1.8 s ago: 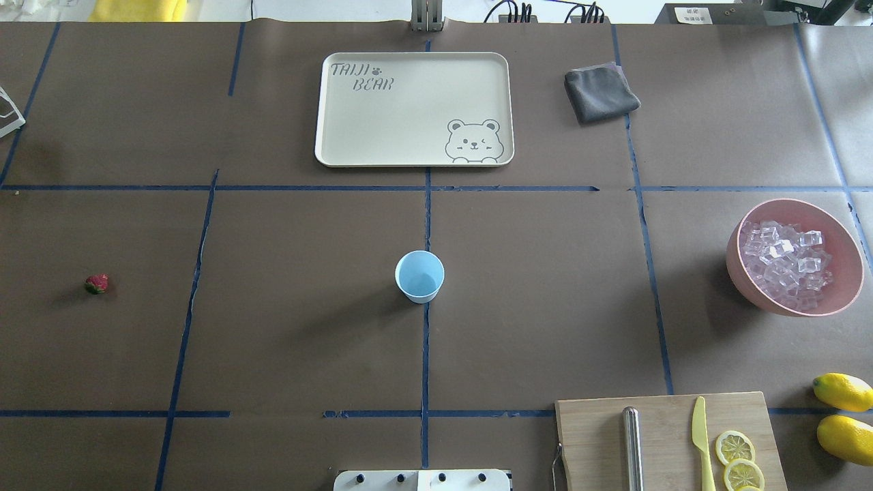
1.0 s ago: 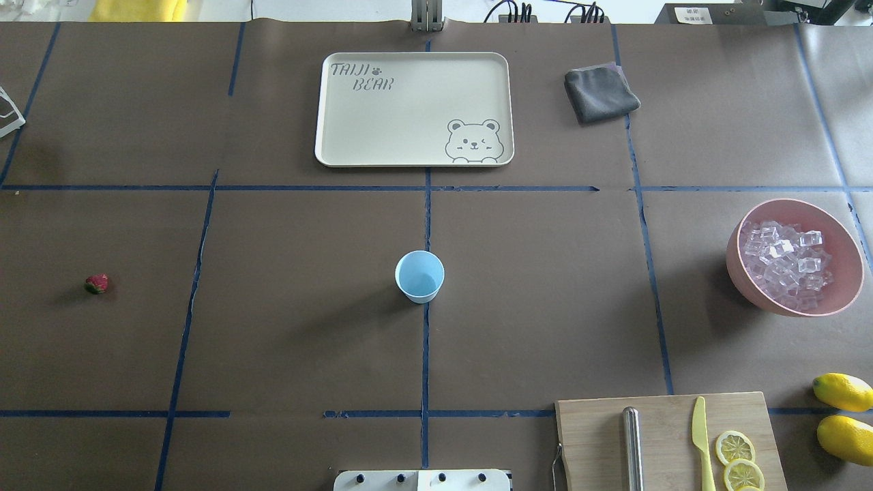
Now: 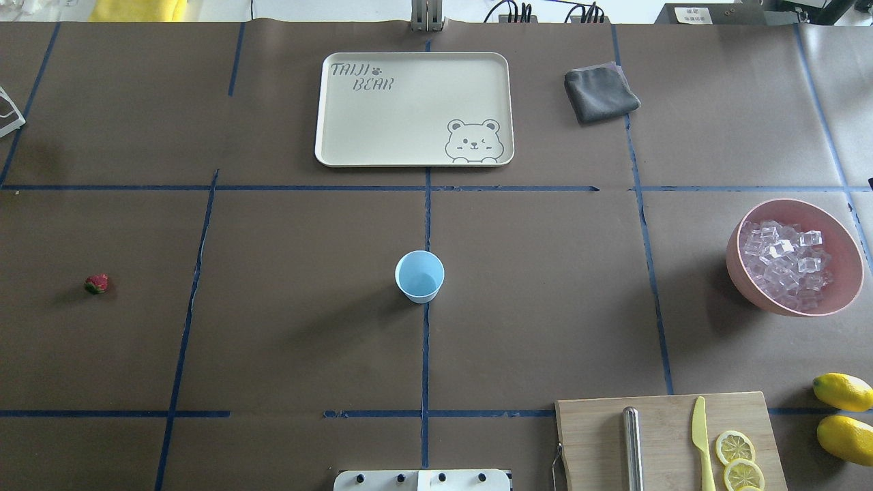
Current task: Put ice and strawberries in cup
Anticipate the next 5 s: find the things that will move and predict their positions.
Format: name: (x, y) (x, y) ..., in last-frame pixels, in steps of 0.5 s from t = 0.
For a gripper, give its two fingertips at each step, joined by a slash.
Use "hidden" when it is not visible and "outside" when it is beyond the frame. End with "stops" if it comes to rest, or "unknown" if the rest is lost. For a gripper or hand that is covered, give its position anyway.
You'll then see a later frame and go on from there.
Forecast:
clear ice cube: (810, 239) (810, 239) (810, 239) (810, 239) (810, 239) (810, 239) (807, 241) (808, 241) (814, 238) (821, 233) (797, 198)
robot's right gripper: (872, 187)/outside (825, 209)/(862, 199) (805, 218)/(835, 209) (798, 226)/(827, 217) (801, 232)/(829, 223) (799, 237)/(826, 229) (795, 243)/(820, 235) (796, 247)/(819, 240) (799, 244)/(814, 239) (818, 233)/(828, 230) (798, 197)/(809, 193)

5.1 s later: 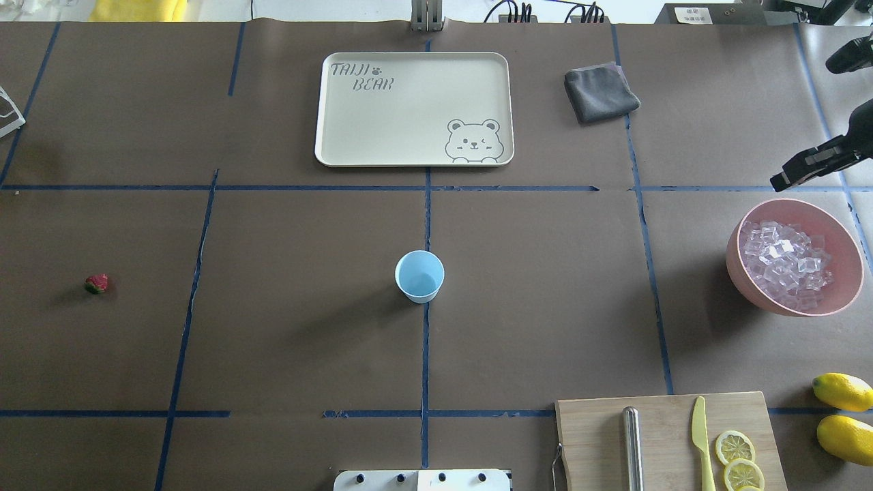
clear ice cube: (780, 185) (600, 200) (488, 236) (450, 253) (423, 268) (416, 270) (420, 280) stops
robot's right gripper: (768, 186)/(779, 182) (587, 198)/(599, 197) (473, 240)/(486, 239) (437, 256)/(450, 255) (423, 268)/(435, 266) (409, 268)/(424, 266) (386, 263)/(435, 259) (450, 229)/(509, 224) (579, 199)/(638, 182) (671, 202)/(724, 178) (739, 226)/(785, 200)

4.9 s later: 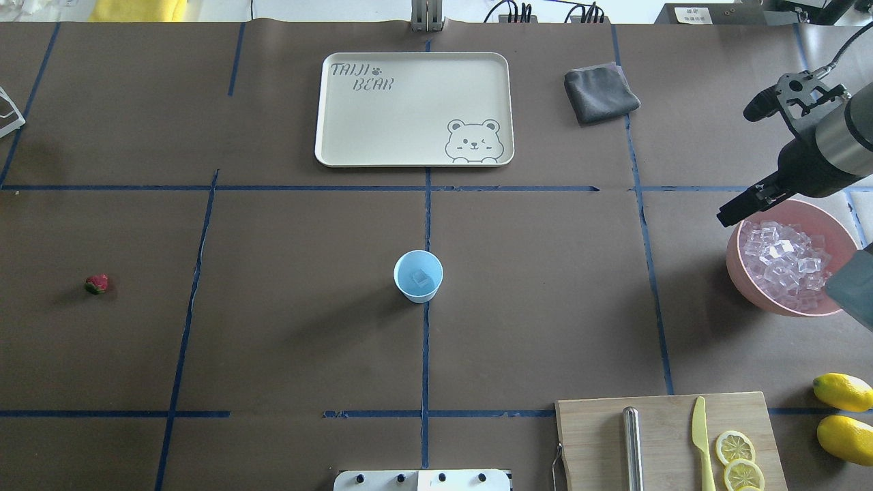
robot's right gripper: (722, 219)/(770, 194) (759, 232)/(805, 208) (767, 241)/(809, 220) (765, 242)/(806, 224) (763, 245)/(800, 228) (760, 251)/(795, 235) (760, 254)/(791, 240) (762, 255)/(790, 242) (765, 255)/(789, 243) (768, 254)/(786, 246) (770, 248)/(780, 243)

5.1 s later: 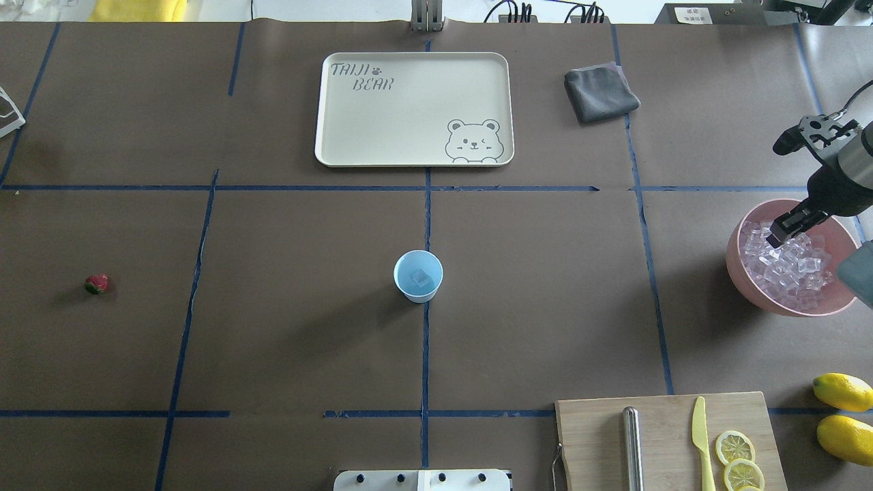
clear ice cube: (775, 243) (763, 226) (652, 216) (532, 241) (451, 246) (423, 254) (417, 276) (415, 285) stops
robot's right gripper: (771, 243)/(781, 238) (772, 223)/(782, 217) (641, 215)/(653, 211) (520, 239)/(534, 237) (438, 244)/(451, 243) (414, 253)/(427, 251) (405, 260)/(431, 258) (398, 249)/(454, 247) (503, 225)/(562, 216) (636, 225)/(689, 205) (724, 251)/(772, 228)

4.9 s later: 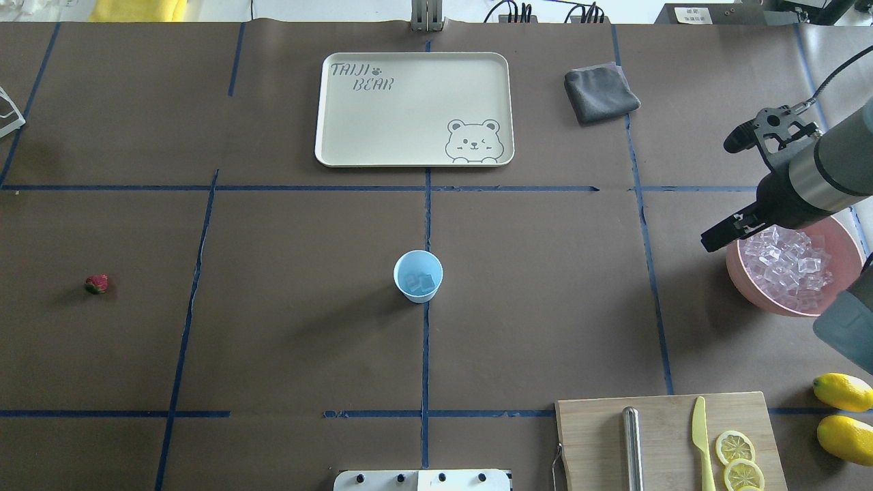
clear ice cube: (808, 266) (808, 266) (808, 266) (808, 266) (806, 267) (802, 267) (800, 266) (801, 266) (805, 256) (773, 222) (666, 206)
robot's right gripper: (705, 244)/(754, 221) (760, 258)/(807, 235) (778, 263)/(826, 242) (782, 266)/(829, 247) (787, 270)/(830, 253) (790, 268)/(821, 256) (792, 267)/(817, 257) (797, 269)/(813, 263) (802, 260)/(817, 255) (778, 227)/(792, 223) (660, 191)/(675, 189)

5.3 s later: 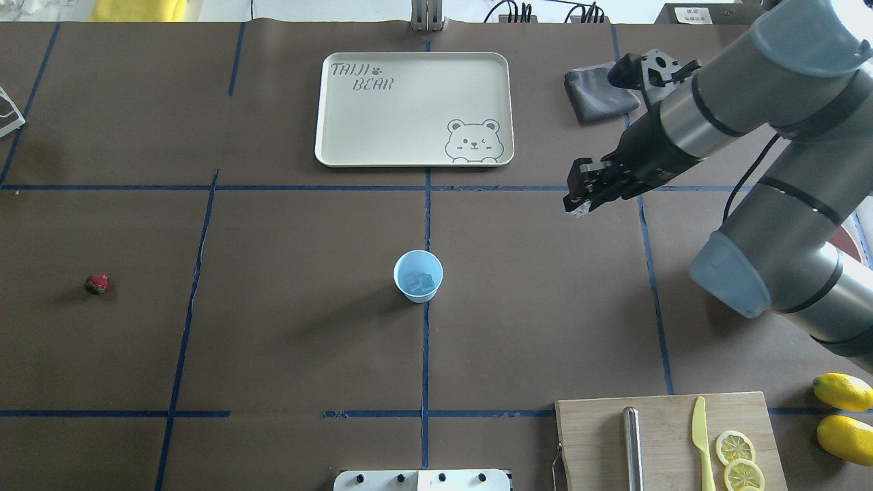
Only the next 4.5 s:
clear ice cube: (580, 209) (469, 243) (422, 260) (417, 274) stops
robot's left gripper: outside outside outside outside outside outside (2, 265)/(59, 263) (51, 281)/(104, 280) (71, 284)/(123, 282) (76, 284)/(123, 283)
robot's right gripper: (570, 205)/(586, 205) (454, 242)/(473, 242) (408, 258)/(426, 258) (402, 266)/(425, 265) (398, 253)/(454, 252) (466, 221)/(524, 221) (554, 203)/(610, 196) (625, 193)/(678, 182) (695, 184)/(745, 168) (745, 184)/(793, 165)

